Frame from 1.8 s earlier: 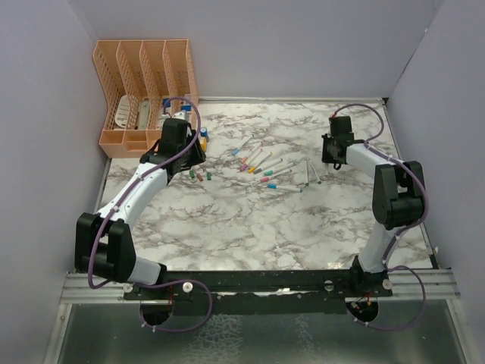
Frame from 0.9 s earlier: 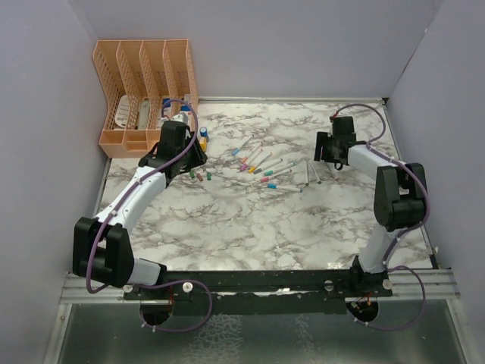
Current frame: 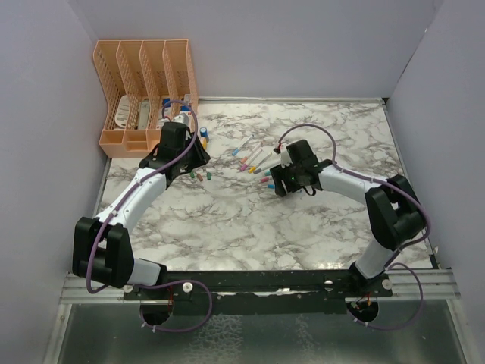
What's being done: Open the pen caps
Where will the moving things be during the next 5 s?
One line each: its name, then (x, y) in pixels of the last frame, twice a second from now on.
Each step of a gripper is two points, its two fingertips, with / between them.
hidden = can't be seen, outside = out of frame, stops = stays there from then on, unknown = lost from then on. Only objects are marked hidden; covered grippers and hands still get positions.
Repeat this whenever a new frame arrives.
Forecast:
white pen with blue tip: (286, 188) (282, 192) (278, 198) (272, 203) (261, 195) (257, 191) (254, 189) (254, 188) (255, 188) (256, 186) (268, 195)
blue pen cap: (271, 186) (267, 191) (264, 194) (261, 192) (250, 183) (248, 178) hidden hidden hidden hidden (228, 143)
robot's left gripper: (202, 159)/(209, 157) (202, 159)/(209, 157) (202, 160)/(210, 157) (211, 164)/(218, 162) (241, 174)/(247, 172) (247, 175)/(252, 173) (251, 173)/(253, 172) (252, 172)/(254, 171) (252, 171)/(254, 170) (253, 168)/(255, 167) (239, 147)/(241, 146)
robot's right gripper: (276, 192)/(290, 185) (274, 193)/(286, 187) (271, 198)/(274, 196) (266, 200)/(267, 199) (254, 190)/(255, 189) (249, 184)/(251, 183) (248, 183)/(250, 182) (246, 184)/(251, 180) (247, 182)/(249, 180) (246, 181)/(248, 180) (252, 189)/(254, 187)

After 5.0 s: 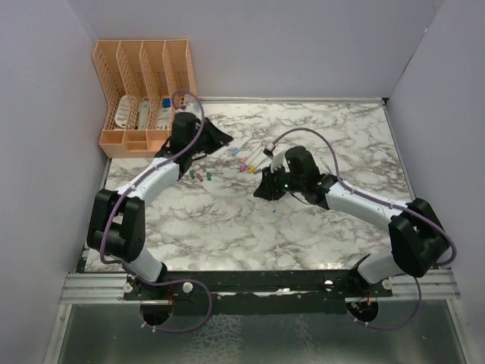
white pen with blue tip: (271, 197) (275, 188) (296, 177) (302, 172) stops
blue pen cap: (228, 143) hidden hidden (217, 172) stops
robot's left gripper: (231, 141)/(233, 140) (220, 157)/(222, 156) (218, 168)/(220, 167) (215, 170)/(220, 169) (214, 169)/(219, 168) (212, 157)/(218, 155) (210, 152)/(216, 150) (210, 155)/(215, 153) stops
robot's right gripper: (254, 193)/(256, 191) (265, 185)/(267, 184) (291, 170)/(293, 170) (299, 167)/(301, 166) (299, 164)/(301, 164) (297, 165)/(303, 164) (289, 155)/(305, 155) (282, 142)/(298, 139) (280, 146)/(295, 142) (276, 152)/(291, 146) (276, 158)/(291, 152)

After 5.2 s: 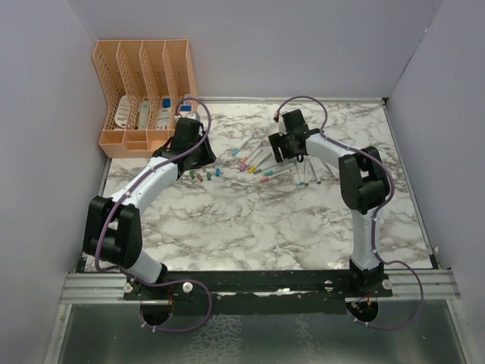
white pen with grey tip: (269, 166) (271, 174) (265, 187) (260, 192) (256, 197) (253, 199) (253, 199) (256, 198) (262, 194) (261, 192) (259, 189)
grey pen cap: (258, 171) (258, 172) (255, 179) (253, 183) (251, 185) (249, 187) (249, 187) hidden hidden hidden (252, 175)
white pen with teal tip: (280, 169) (281, 178) (271, 197) (264, 202) (257, 207) (252, 210) stops
teal pen cap: (268, 173) (268, 176) (260, 187) (256, 191) (251, 195) stops
white pen with pink cap: (276, 175) (277, 181) (266, 197) (259, 202) (251, 206) (247, 208) stops
robot's left gripper: (209, 159)/(214, 157) (209, 160)/(214, 159) (209, 163)/(214, 161) (208, 163)/(214, 161) (208, 163)/(214, 161) (211, 162)/(217, 160) (212, 162)/(217, 160) (212, 162)/(218, 161) (222, 163)/(227, 161) (242, 179)/(247, 176) (250, 176)/(255, 173)
robot's right gripper: (277, 159)/(292, 154) (279, 171)/(294, 164) (271, 187)/(286, 179) (258, 202)/(273, 193) (255, 193)/(270, 185) (254, 196)/(268, 188) (253, 198)/(266, 191) (252, 200)/(265, 193) (259, 197)/(262, 195) (260, 193)/(261, 192) (253, 188)/(254, 187)

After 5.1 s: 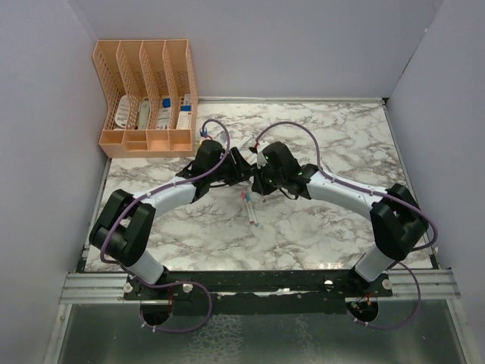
robot's left gripper: (249, 175)/(256, 171) (244, 174)/(254, 169) (244, 175)/(254, 170) (248, 172)/(252, 169) (250, 169)/(252, 168) (251, 166)/(252, 166) (250, 170)/(251, 169) (250, 169)/(252, 168) (253, 167)/(254, 166) (252, 166)/(254, 165) (231, 132)/(232, 131)
robot's right gripper: (254, 188)/(255, 187) (256, 185)/(257, 185) (251, 181)/(252, 181) (250, 184)/(251, 183) (250, 185)/(251, 185) (244, 189)/(253, 183) (244, 182)/(245, 181) (244, 182)/(246, 180) (243, 186)/(246, 184) (243, 186)/(245, 185) (259, 201)/(261, 199)

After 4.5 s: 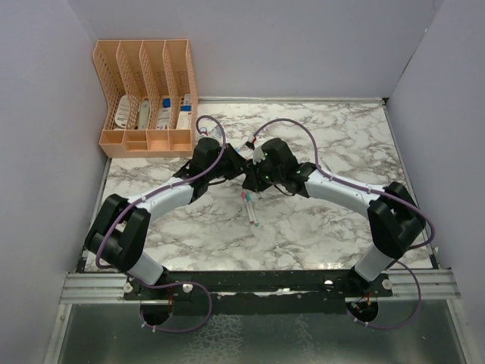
white pen with grey tip: (252, 185) (267, 193) (277, 186) (285, 169) (288, 163) (288, 165) (287, 168) (287, 168) (286, 168) hidden hidden
robot's left gripper: (252, 166)/(254, 165) (231, 132)/(232, 131) (223, 163)/(224, 162) (209, 176)/(211, 175) (228, 168)/(230, 167) (225, 171)/(230, 170) (222, 163)/(231, 161) (212, 163)/(229, 159) (209, 167)/(232, 160) (208, 169)/(230, 161) (207, 171)/(230, 163)
robot's right gripper: (243, 186)/(245, 185) (259, 201)/(261, 200) (271, 169)/(274, 169) (280, 162)/(283, 161) (285, 161)/(287, 161) (283, 165)/(286, 165) (284, 166)/(289, 165) (278, 159)/(291, 157) (268, 153)/(284, 147) (252, 184)/(267, 176) (251, 201)/(266, 192)

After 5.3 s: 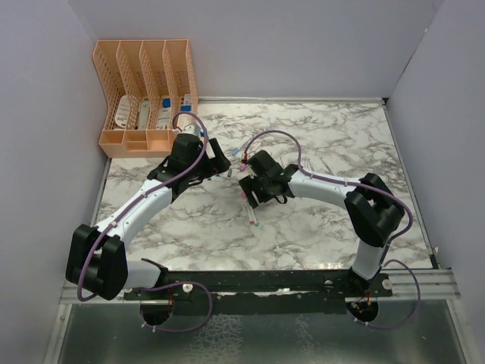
white pen with teal tip: (252, 210) (252, 210) (253, 210) (259, 208) (259, 205) (252, 192) (248, 188) (247, 188) (246, 189) (252, 192) (262, 199)
teal pen cap: hidden hidden hidden hidden (250, 194) (245, 180) (240, 177) (239, 177) hidden hidden hidden
robot's left gripper: (207, 171)/(229, 163) (206, 171)/(229, 164) (206, 171)/(228, 163) (206, 172)/(228, 164) (211, 172)/(232, 164) (227, 180)/(244, 171) (235, 179)/(247, 171) (241, 174)/(244, 173) (243, 174)/(244, 173) (246, 172)/(248, 171) (246, 155)/(247, 154)
robot's right gripper: (250, 203)/(265, 194) (250, 205)/(265, 196) (251, 208)/(264, 199) (256, 206)/(262, 202) (258, 202)/(259, 202) (248, 184)/(249, 184) (241, 183)/(242, 182) (239, 184)/(240, 184) (235, 188)/(243, 182) (239, 187)/(240, 186) (249, 190)/(251, 189)

